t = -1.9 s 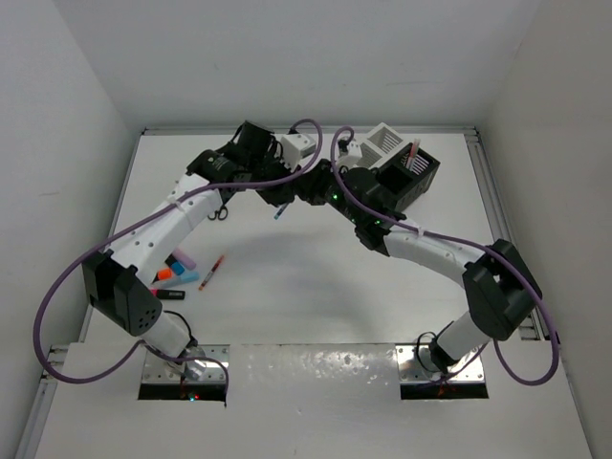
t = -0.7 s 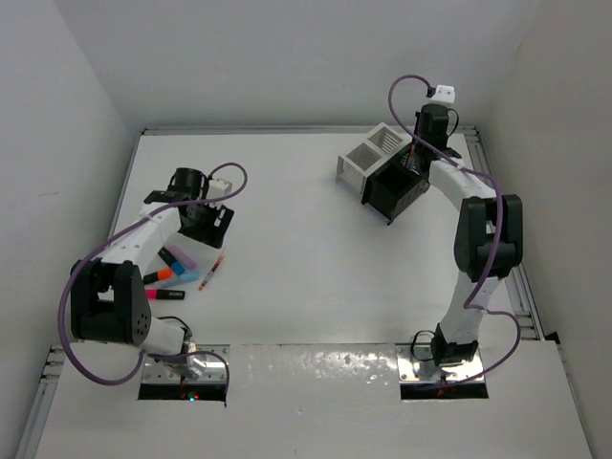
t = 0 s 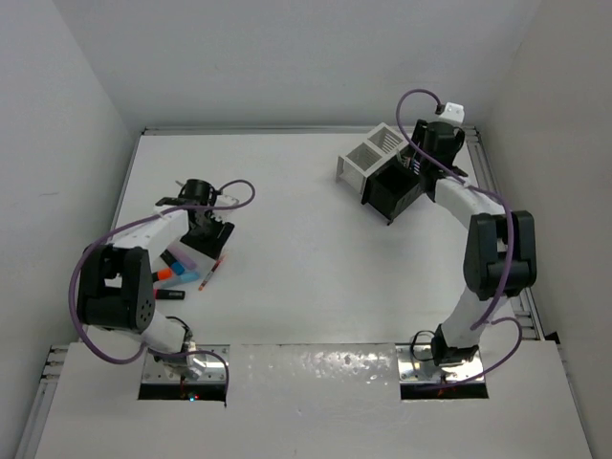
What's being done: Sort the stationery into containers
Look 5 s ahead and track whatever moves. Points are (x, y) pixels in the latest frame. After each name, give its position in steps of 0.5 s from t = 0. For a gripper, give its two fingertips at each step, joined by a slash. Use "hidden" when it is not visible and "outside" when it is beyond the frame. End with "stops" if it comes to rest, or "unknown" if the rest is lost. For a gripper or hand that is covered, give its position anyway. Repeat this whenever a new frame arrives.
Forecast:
orange pen: (211, 273) (217, 268) (229, 244) (257, 209) hidden (411, 148) hidden hidden (409, 159) stops
robot's left gripper: (202, 249)/(218, 258) (210, 273)/(216, 277) (228, 237)/(231, 239) (264, 195)/(266, 197) (277, 195)/(279, 196) (242, 178)/(271, 194) (182, 201)/(218, 210) (168, 218)/(202, 223) (171, 223)/(180, 224) (161, 225)/(179, 227) (157, 245)/(176, 257)
robot's right gripper: (419, 142)/(441, 148) (419, 134)/(445, 140) (371, 159)/(396, 158) (278, 175)/(297, 169) (273, 176)/(278, 176) (335, 148)/(338, 148) (423, 117)/(427, 117) (416, 143)/(425, 145) (411, 135)/(421, 136) (348, 178)/(362, 176) (327, 203)/(341, 198)

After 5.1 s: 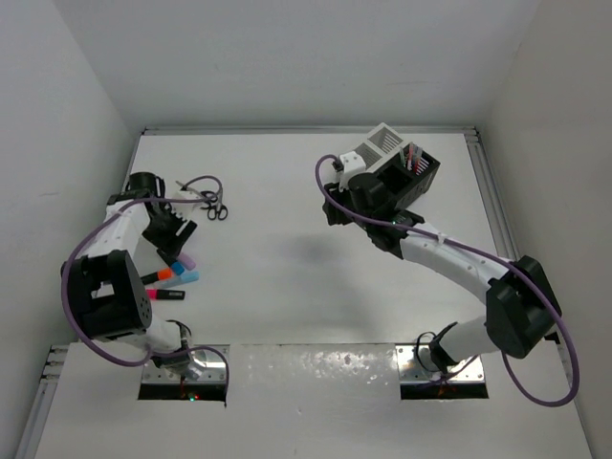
lilac highlighter: (183, 258) (183, 258) (183, 258) (183, 258) (184, 261) (202, 243) (237, 208) (256, 194) (262, 198) hidden (384, 149)
robot's left gripper: (161, 240)/(179, 254) (174, 227)/(177, 247) (183, 234)/(178, 250) (182, 235)/(178, 251) (181, 251)/(177, 263) (194, 244)/(194, 251) (235, 206)/(238, 213) (253, 194)/(258, 199) (264, 199)/(269, 205) (255, 185)/(277, 208) (194, 183)/(226, 198)
robot's right gripper: (325, 206)/(339, 201) (331, 225)/(346, 220) (340, 227)/(356, 222) (341, 228)/(357, 223) (342, 228)/(359, 224) (344, 229)/(362, 224) (325, 200)/(343, 199) (271, 186)/(286, 185) (263, 186)/(274, 187) (267, 181)/(271, 181) (380, 133)/(386, 134)

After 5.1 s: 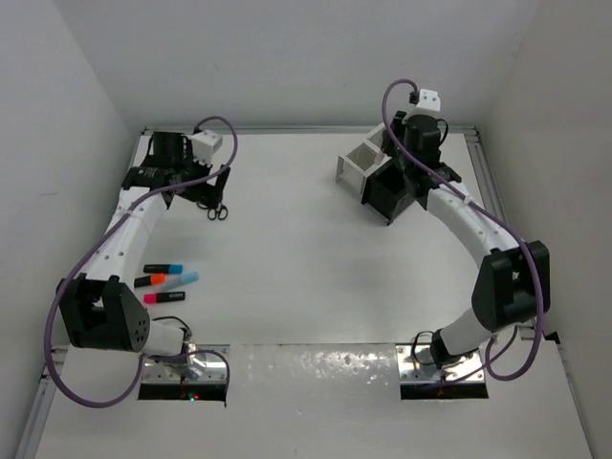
lilac highlighter: (384, 149) (398, 184) hidden hidden hidden hidden hidden (402, 184) (402, 184) (402, 184) hidden
light blue highlighter: (180, 281) (180, 281) (180, 281) (180, 281) (183, 278) (188, 275) (204, 256) (221, 212) (237, 191) (253, 181) (302, 169)
black highlighter with blue cap: (164, 269) (164, 269) (164, 269) (164, 269) (166, 259) (169, 246) stops
black highlighter with pink cap: (164, 297) (164, 297) (164, 297) (164, 297) (167, 302) (170, 308) stops
robot's left gripper: (190, 184)/(222, 198) (155, 215)/(188, 227) (155, 243)/(186, 260) (173, 260)/(194, 279) (181, 267)/(193, 279) (190, 267)/(193, 269) (215, 243)/(218, 245) (227, 217)/(230, 219) (244, 158)/(248, 159) (255, 162)/(259, 163) (235, 154)/(267, 165)
robot's right gripper: (385, 133)/(390, 134) (399, 166)/(404, 167) (390, 167)/(412, 170) (374, 171)/(398, 171) (373, 196)/(397, 195) (376, 193)/(400, 193) (375, 193)/(399, 192) (347, 203)/(367, 200) (253, 192)/(273, 181) (246, 179)/(258, 174) (274, 176)/(276, 176)

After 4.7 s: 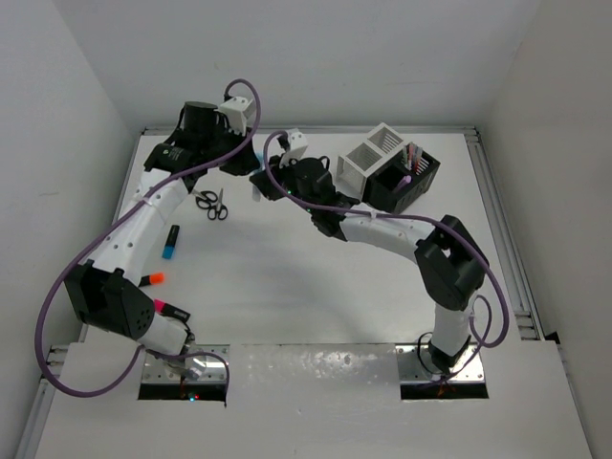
light blue highlighter: (258, 177) (324, 165) (389, 153) hidden hidden hidden hidden hidden hidden hidden (390, 183)
black highlighter with blue cap: (170, 242) (170, 242) (170, 242) (170, 242) (170, 242) (170, 242) (170, 242) (173, 242) (208, 209) (259, 179) (277, 183)
robot's left gripper: (257, 163)/(261, 164) (209, 154)/(245, 164) (155, 201)/(193, 203) (149, 211)/(188, 213) (147, 218)/(185, 219) (137, 241)/(169, 239) (155, 237)/(182, 238) (169, 247)/(178, 248) (198, 204)/(206, 206) (268, 177)/(274, 183) (283, 186)/(289, 193)
robot's right gripper: (253, 176)/(255, 176) (323, 160)/(326, 160) (389, 154)/(392, 154) (390, 171)/(395, 171) (385, 158)/(406, 159) (356, 178)/(374, 174) (347, 213)/(365, 208) (349, 215)/(367, 210) (333, 199)/(350, 195) (286, 165)/(299, 165) (285, 169)/(289, 169)

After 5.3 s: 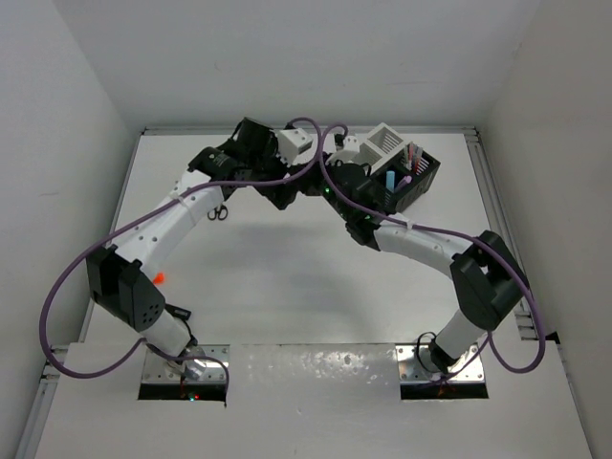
black highlighter with blue cap: hidden (390, 159) (392, 174) hidden hidden hidden hidden hidden (390, 180) stops
black highlighter with orange cap: (145, 280) (145, 280) (145, 280) (145, 280) (145, 280) (150, 285) (151, 281) (166, 209) (232, 183) (253, 187) (251, 185)
robot's left gripper: (270, 174)/(295, 199) (196, 181)/(231, 195) (169, 191)/(206, 199) (148, 214)/(183, 224) (123, 261)/(148, 278) (136, 277)/(152, 290) (144, 282)/(151, 286) (160, 211)/(169, 214) (234, 176)/(241, 181) (255, 183)/(261, 189) (249, 181)/(256, 186)
robot's right gripper: (291, 167)/(294, 167) (391, 143)/(395, 143) (399, 160)/(402, 160) (388, 165)/(413, 167) (357, 164)/(384, 159) (352, 176)/(379, 168) (355, 175)/(383, 168) (336, 180)/(360, 173) (260, 158)/(269, 156) (252, 161)/(264, 160) (252, 167)/(266, 166)

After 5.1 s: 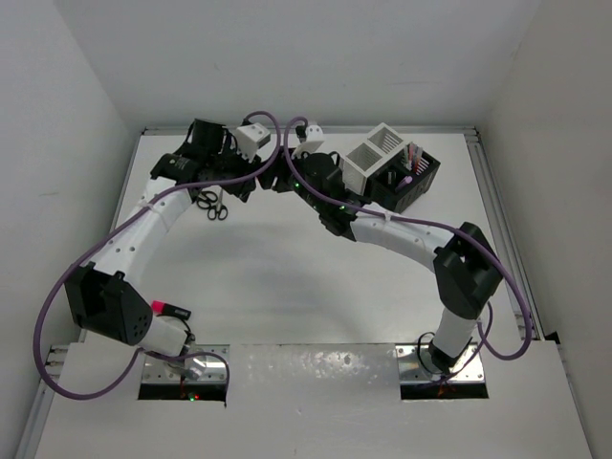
black highlighter with orange cap: (251, 185) (248, 186) hidden (378, 147) (394, 164) hidden hidden hidden hidden hidden hidden
black highlighter with pink cap: (171, 310) (171, 310) (171, 310) (171, 310) (171, 310) (171, 310) (171, 310) (171, 310) (171, 310) (174, 310) (186, 306)
robot's left gripper: (249, 180)/(256, 186) (247, 183)/(254, 188) (245, 174)/(271, 197) (210, 181)/(241, 199) (184, 191)/(218, 204) (175, 207)/(209, 220) (169, 239)/(191, 255) (162, 287)/(175, 311) (159, 295)/(166, 324) (167, 310)/(170, 319) (185, 311)/(190, 318)
robot's right gripper: (252, 167)/(266, 166) (252, 171)/(253, 171) (267, 177)/(268, 177) (375, 140)/(376, 140) (410, 162)/(412, 162) (393, 173)/(415, 175) (386, 163)/(407, 164) (357, 177)/(380, 173) (349, 197)/(372, 192) (351, 193)/(374, 189) (355, 196)/(377, 192)

